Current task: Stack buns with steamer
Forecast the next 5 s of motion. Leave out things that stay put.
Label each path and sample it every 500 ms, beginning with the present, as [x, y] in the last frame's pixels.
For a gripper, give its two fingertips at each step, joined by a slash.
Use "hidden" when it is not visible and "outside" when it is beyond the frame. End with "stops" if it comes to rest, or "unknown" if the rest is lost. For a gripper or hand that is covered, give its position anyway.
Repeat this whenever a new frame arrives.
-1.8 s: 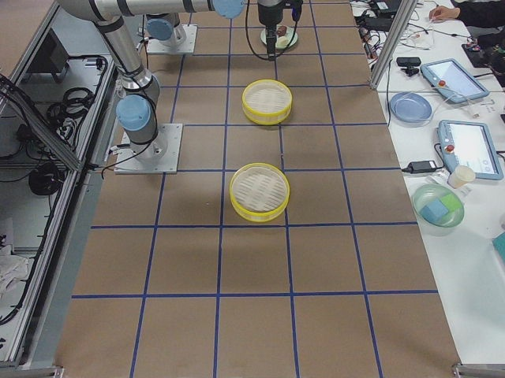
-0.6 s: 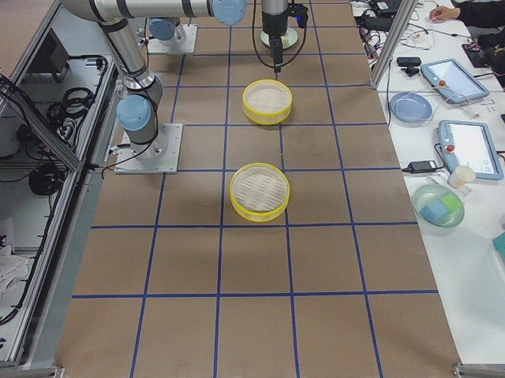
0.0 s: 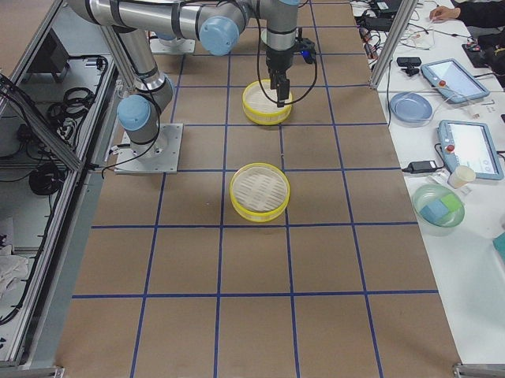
yellow steamer tray: [260, 191] [260, 191] [259, 192] [258, 193] [257, 194] [254, 190] [254, 175] [256, 154] [257, 148] [258, 142] [267, 127]
white bun: hidden [282, 41] [282, 41] [282, 41] [282, 41] [284, 36] [282, 38] [276, 55] [267, 75] [259, 96] hidden
robot's left gripper: [282, 18]/[286, 27] [285, 31]/[288, 40] [283, 34]/[287, 43] [281, 37]/[285, 44] [280, 42]/[281, 44] [284, 36]/[285, 37] [282, 36]/[282, 37] [275, 55]/[275, 56] [268, 75]/[269, 75] [266, 82]/[267, 85] [268, 74]/[270, 84]
robot's right gripper: [274, 89]/[280, 106] [262, 141]/[267, 162] [256, 185]/[259, 207] [254, 206]/[256, 223] [254, 214]/[254, 218] [255, 214]/[256, 216] [260, 197]/[260, 200] [264, 171]/[264, 174] [266, 161]/[267, 163] [266, 160]/[267, 162] [273, 153]/[274, 155]

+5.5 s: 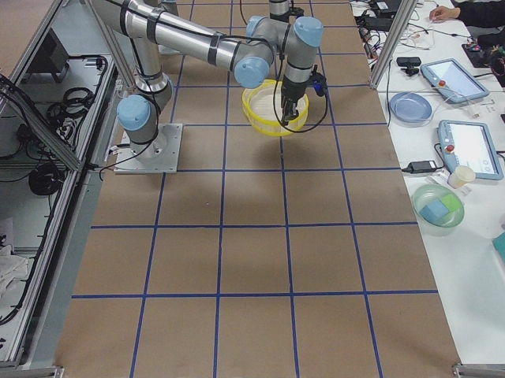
yellow steamer tray: [278, 110] [275, 96] [272, 86] [271, 89] stops
robot's left gripper: [280, 51]/[282, 60] [284, 24]/[287, 33] [281, 17]/[284, 25] [281, 20]/[284, 29] [280, 24]/[284, 32] [278, 27]/[282, 34] [280, 28]/[284, 35] [282, 32]/[283, 34] [285, 29]/[285, 30] [286, 29]/[286, 30] [280, 42]/[280, 43]
robot's right gripper: [284, 124]/[284, 125] [279, 98]/[279, 99] [274, 99]/[274, 100] [271, 104]/[272, 105] [271, 103]/[271, 105] [274, 94]/[276, 101] [276, 66]/[278, 80] [279, 40]/[278, 55] stops

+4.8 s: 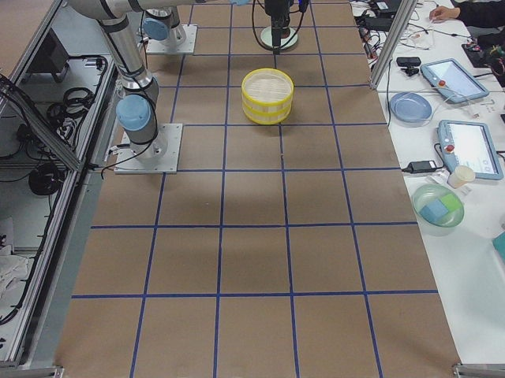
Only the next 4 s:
brown bun: hidden [272, 54] [270, 63] [267, 74] [265, 81] stops
robot's left gripper: [284, 34]/[284, 35] [275, 50]/[276, 51] [269, 65]/[270, 66] [267, 70]/[269, 75] [269, 60]/[273, 69] [282, 32]/[285, 40] outside/[283, 4] outside outside

